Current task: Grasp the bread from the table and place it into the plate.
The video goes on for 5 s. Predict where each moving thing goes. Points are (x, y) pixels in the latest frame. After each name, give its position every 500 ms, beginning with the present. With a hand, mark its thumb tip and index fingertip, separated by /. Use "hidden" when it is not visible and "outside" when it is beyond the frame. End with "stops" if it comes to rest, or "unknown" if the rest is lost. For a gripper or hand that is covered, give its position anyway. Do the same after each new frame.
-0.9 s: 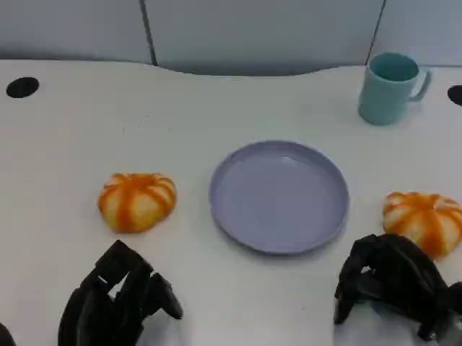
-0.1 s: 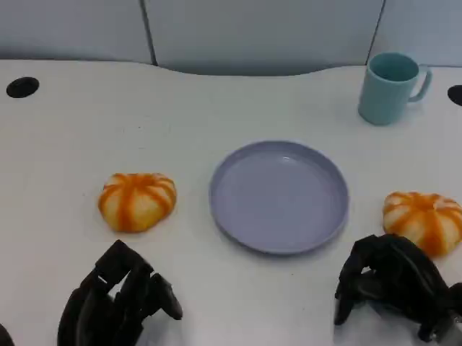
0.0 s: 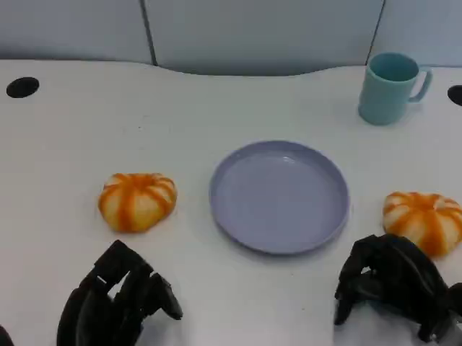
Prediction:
orange striped bread roll: (137, 202) (137, 202) (137, 202) (137, 202) (138, 201) (139, 197) (139, 190) (145, 191) (149, 179) (190, 155) (239, 147)
left robot hand: (178, 316)/(149, 270) (171, 273)/(170, 228) (168, 262)/(171, 178) (146, 259)/(161, 169) (130, 242)/(153, 168) (130, 226)/(157, 171) (130, 214)/(154, 164) (136, 212)/(161, 172) (145, 207)/(157, 163) (184, 187)/(195, 138) (227, 176)/(247, 128)
right robot hand: (338, 322)/(339, 294) (334, 324)/(334, 297) (330, 326)/(331, 298) (328, 325)/(329, 297) (328, 324)/(329, 296) (329, 323)/(330, 295) (329, 323)/(330, 295) (330, 326)/(331, 298) (332, 326)/(332, 298) stops

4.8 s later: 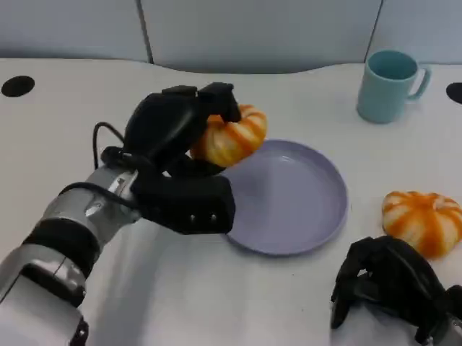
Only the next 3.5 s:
orange striped bread roll: (228, 136) (255, 164) (271, 197) (265, 214) stops
left robot hand: (219, 168)/(235, 117) (240, 189)/(266, 146) (250, 207)/(286, 167) (249, 199)/(289, 139) (235, 200)/(245, 147) (212, 233)/(189, 191) (185, 312)/(153, 267) (176, 318)/(145, 274)

